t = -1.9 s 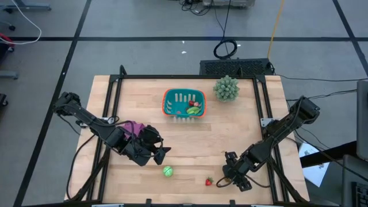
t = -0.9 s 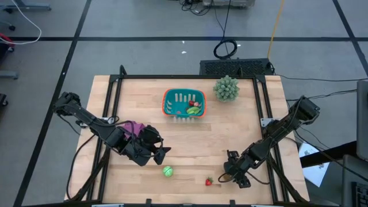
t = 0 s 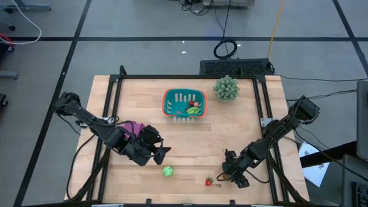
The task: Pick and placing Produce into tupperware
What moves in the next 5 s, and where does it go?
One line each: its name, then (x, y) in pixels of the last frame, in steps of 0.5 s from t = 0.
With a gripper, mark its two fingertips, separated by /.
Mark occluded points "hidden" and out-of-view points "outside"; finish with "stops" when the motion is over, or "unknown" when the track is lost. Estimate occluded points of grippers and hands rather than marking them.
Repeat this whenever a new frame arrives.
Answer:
brown kiwi: (228, 178) (228, 178) (229, 179) (229, 178) (225, 172) (216, 164) (203, 142) (192, 111) (189, 99) stops
robot's left gripper: (164, 140)/(171, 148) (164, 140)/(171, 148) (164, 140)/(171, 148) (164, 140)/(171, 148) (164, 140)/(171, 148) (164, 140)/(171, 148) (164, 140)/(171, 148) (161, 131)/(169, 140) (162, 123)/(170, 131) stops
robot's right gripper: (231, 182)/(227, 171) (230, 182)/(226, 173) (231, 183)/(228, 174) (231, 182)/(228, 175) (226, 176)/(223, 169) (220, 173)/(217, 165) (202, 148)/(199, 140) (190, 106)/(191, 98) (185, 105)/(185, 98) (186, 104)/(186, 98) (189, 105)/(189, 99)

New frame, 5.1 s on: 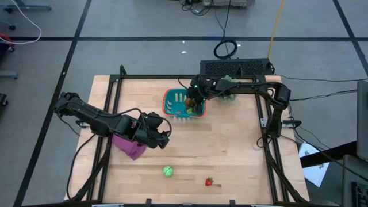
robot's left gripper: (162, 122)/(170, 131) (162, 122)/(170, 131) (162, 122)/(170, 131) (162, 122)/(170, 131) (162, 122)/(170, 131) (162, 123)/(170, 131) (165, 133)/(174, 141) (173, 146)/(180, 154) (171, 145)/(178, 155) (165, 159)/(169, 170) (162, 164)/(166, 176)
robot's right gripper: (189, 106)/(189, 99) (190, 106)/(191, 100) (188, 105)/(189, 99) (189, 105)/(190, 96) (185, 109)/(185, 99) (188, 113)/(188, 102) (209, 149)/(205, 136) (223, 190)/(215, 177) (210, 178)/(206, 166) (207, 186)/(203, 173) (202, 178)/(200, 166)

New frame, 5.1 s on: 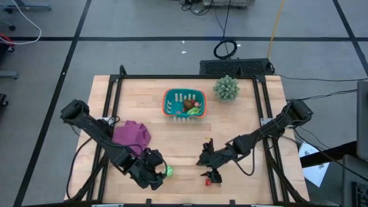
robot's right gripper: (200, 175)/(198, 163) (188, 154)/(188, 143) (187, 150)/(187, 138) (188, 151)/(187, 139) (188, 153)/(187, 141) stops

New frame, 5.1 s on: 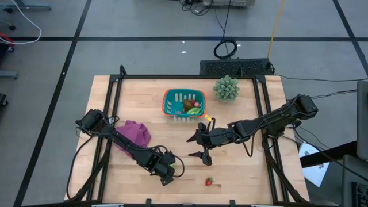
small green cabbage: (170, 167) (170, 167) (170, 166) (170, 166) (170, 165) (170, 156) (169, 143) (170, 116) (176, 98) (179, 96) (176, 103)
robot's left gripper: (165, 162)/(170, 173) (165, 163)/(169, 174) (165, 162)/(170, 172) (166, 163)/(170, 171) (167, 163)/(170, 169) (167, 163)/(170, 169) (166, 145)/(169, 152) (169, 104)/(173, 110) (173, 94)/(177, 99) (178, 97)/(182, 102) (178, 96)/(183, 102)

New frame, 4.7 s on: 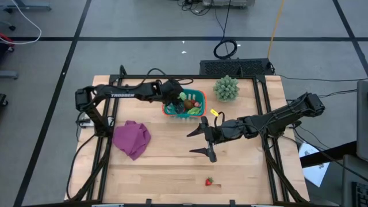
small green cabbage: (181, 97) (173, 107) stops
robot's left gripper: (179, 97)/(183, 102) (178, 95)/(183, 103) (174, 97)/(180, 105) (166, 97)/(173, 106) (159, 115)/(164, 126) (157, 127)/(162, 139) (156, 131)/(161, 144) stops
robot's right gripper: (190, 150)/(187, 136) (190, 150)/(187, 137) (190, 150)/(188, 137) (191, 151)/(189, 137) (202, 168)/(199, 156) (206, 185)/(205, 173) (208, 190)/(208, 179) (208, 190)/(209, 179) (209, 187)/(211, 176) (208, 184)/(210, 174) (207, 184)/(209, 174)

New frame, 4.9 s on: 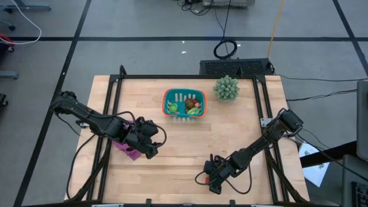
red strawberry: (209, 180) (209, 179) (209, 178) (206, 176) (201, 165) (195, 146) (190, 111) (190, 102) stops
robot's right gripper: (207, 184)/(209, 174) (207, 182)/(209, 173) (207, 180)/(208, 174) (204, 178)/(205, 174) (201, 175)/(202, 171) (194, 149)/(194, 145) (189, 111)/(190, 107) (190, 102)/(191, 99) (190, 104)/(192, 101) stops

